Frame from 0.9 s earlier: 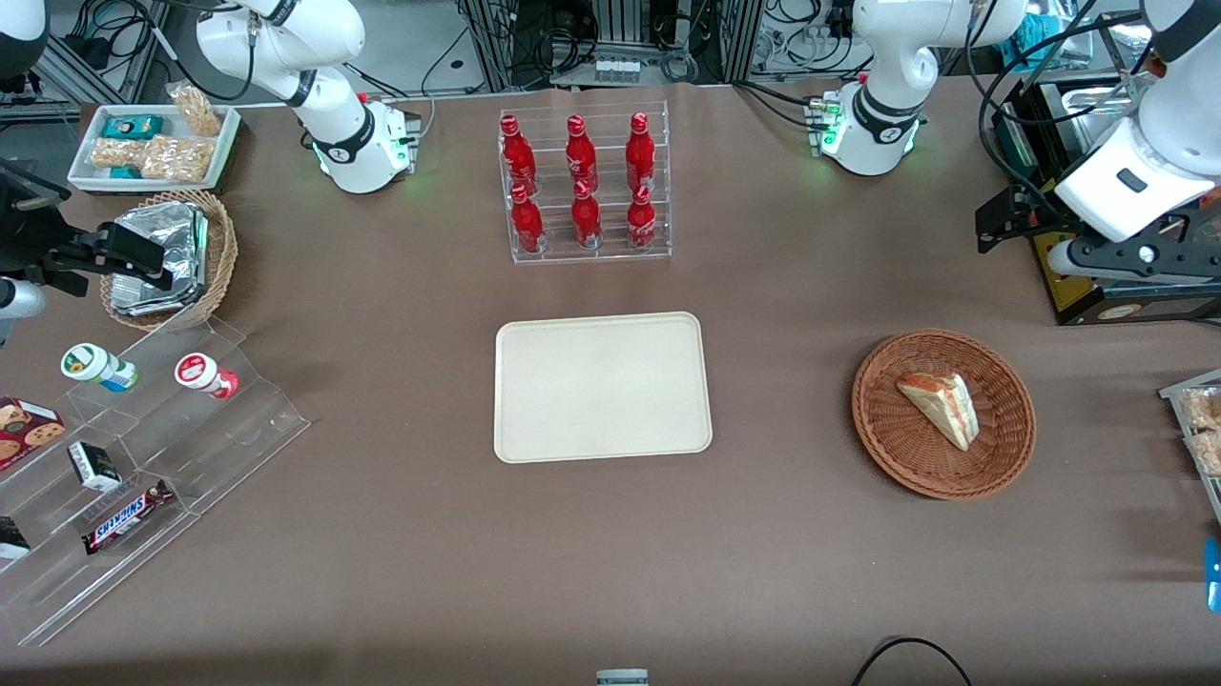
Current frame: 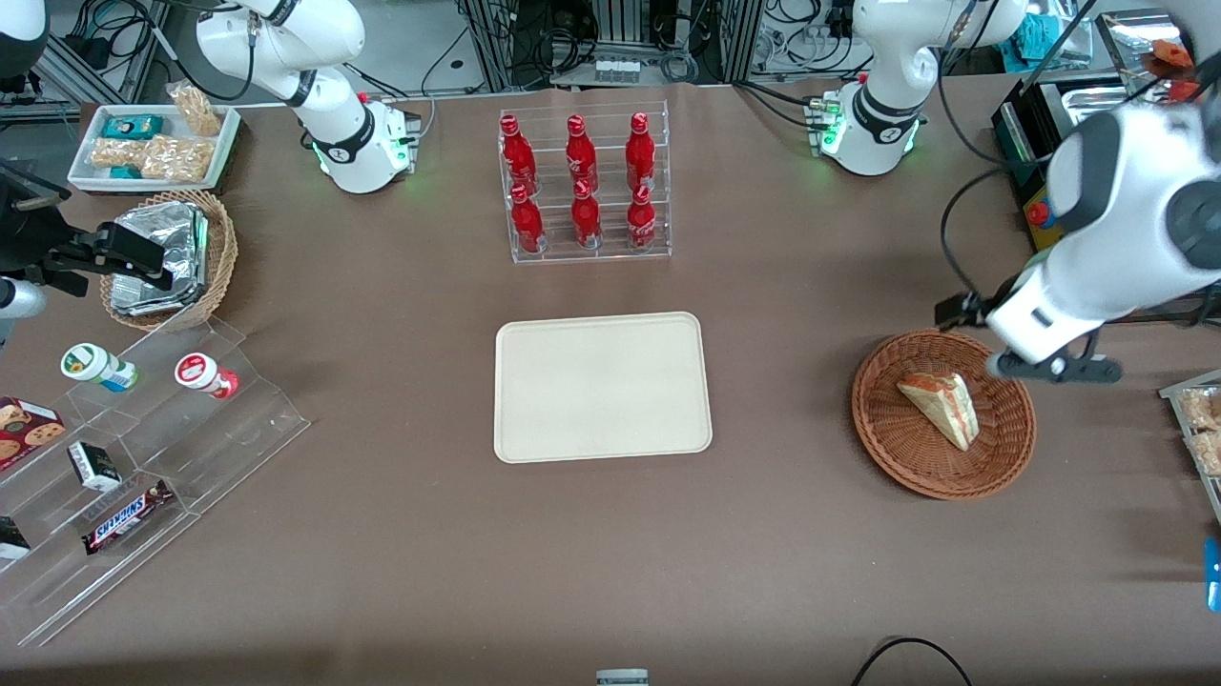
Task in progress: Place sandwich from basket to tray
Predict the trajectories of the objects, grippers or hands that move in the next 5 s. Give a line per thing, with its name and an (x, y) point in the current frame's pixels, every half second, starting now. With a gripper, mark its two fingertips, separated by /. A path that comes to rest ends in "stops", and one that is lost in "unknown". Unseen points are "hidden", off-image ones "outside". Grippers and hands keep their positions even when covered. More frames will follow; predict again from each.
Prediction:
triangular sandwich: (942, 408) (942, 408) (942, 408) (943, 407) (929, 401) (861, 389) (738, 379) (637, 379) (605, 383) stops
gripper: (944, 329)/(1010, 332) (930, 376)/(985, 363) (937, 411)/(969, 371) (944, 410)/(966, 372) (942, 402)/(947, 393) (895, 374)/(904, 372) (738, 359)/(746, 359) (630, 363)/(638, 361) (601, 371)/(609, 369) (589, 365)/(604, 362) (571, 364)/(621, 355)

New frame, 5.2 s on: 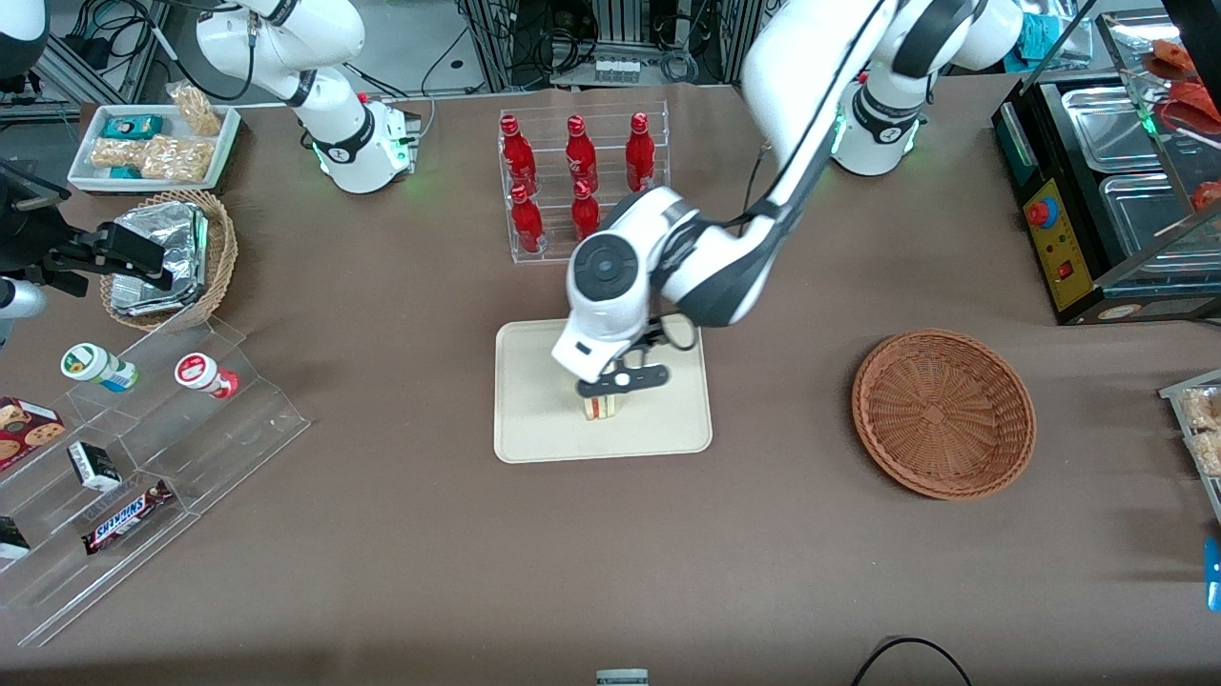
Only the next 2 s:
gripper: (592, 358)/(647, 348) (701, 353)/(759, 344) (828, 323)/(895, 321) (914, 287)/(988, 292) (984, 267)/(1064, 270)

